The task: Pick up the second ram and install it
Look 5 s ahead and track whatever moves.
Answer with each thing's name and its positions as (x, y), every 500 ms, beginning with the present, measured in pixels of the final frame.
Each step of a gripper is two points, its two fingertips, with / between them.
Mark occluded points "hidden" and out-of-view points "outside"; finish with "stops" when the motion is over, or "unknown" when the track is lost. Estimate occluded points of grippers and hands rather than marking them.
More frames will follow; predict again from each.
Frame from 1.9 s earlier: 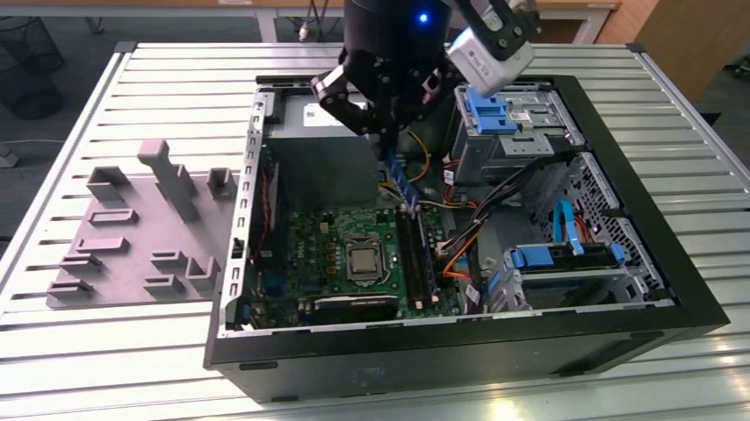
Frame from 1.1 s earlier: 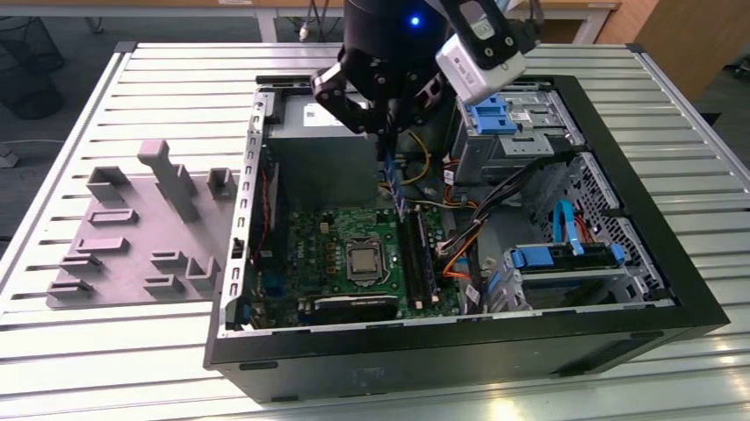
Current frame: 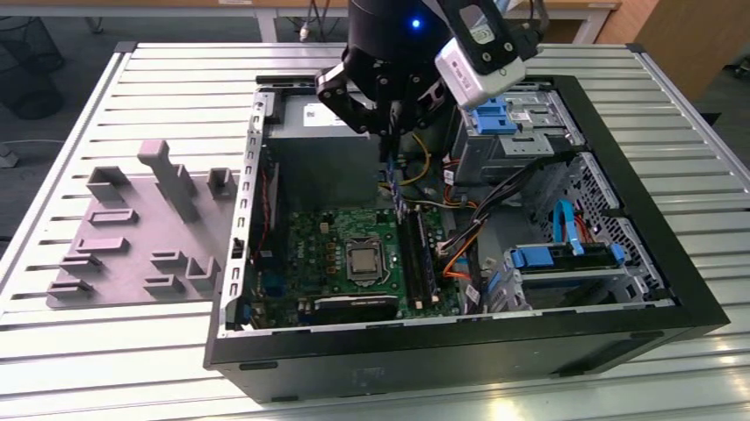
blue RAM stick: (393, 164) (399, 169) (403, 172) (403, 172) (403, 172) (406, 174) (416, 181) (417, 189) (417, 194) (418, 198) (418, 205)
gripper: (388, 160)/(384, 160) (395, 164)/(391, 165) (400, 168)/(396, 168) (400, 168)/(396, 168) (400, 168)/(396, 168) (404, 169)/(400, 170) (414, 174)/(410, 175) (413, 180)/(409, 181) (413, 189)/(409, 189) (413, 193)/(410, 193) (414, 198)/(411, 198)

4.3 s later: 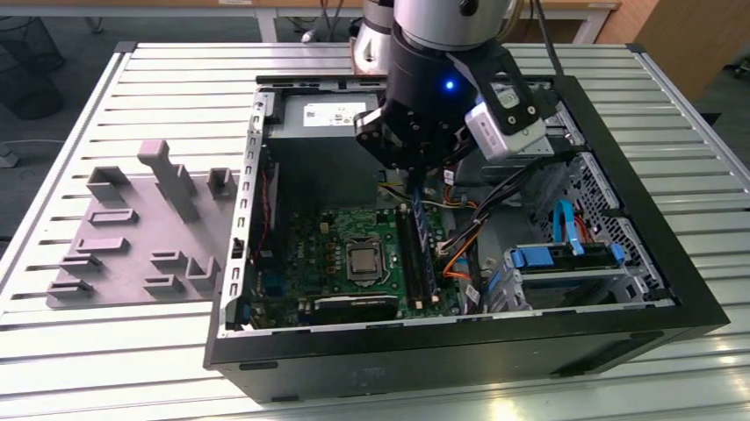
blue RAM stick: (417, 195) (418, 202) (421, 208) (420, 214) (419, 219) (417, 225) (417, 229) (417, 232) (419, 235) (420, 237) (420, 242)
gripper: (413, 191)/(409, 192) (414, 196)/(410, 196) (416, 201)/(412, 201) (415, 205)/(412, 206) (415, 210)/(411, 210) (414, 214)/(410, 215) (413, 219)/(410, 219) (413, 222)/(410, 222) (414, 223)/(410, 223) (415, 227)/(412, 227) (415, 231)/(411, 231)

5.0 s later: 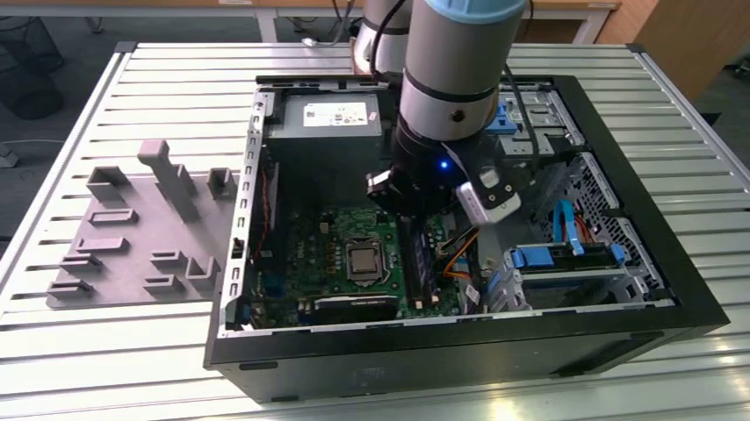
blue RAM stick: (420, 242) (420, 243) (419, 245) (418, 248) (417, 251) (417, 253) stops
gripper: (415, 231)/(411, 231) (414, 232)/(411, 233) (414, 233)/(410, 233) (413, 237)/(409, 237) (412, 239)/(409, 240) (412, 241)/(409, 241) stops

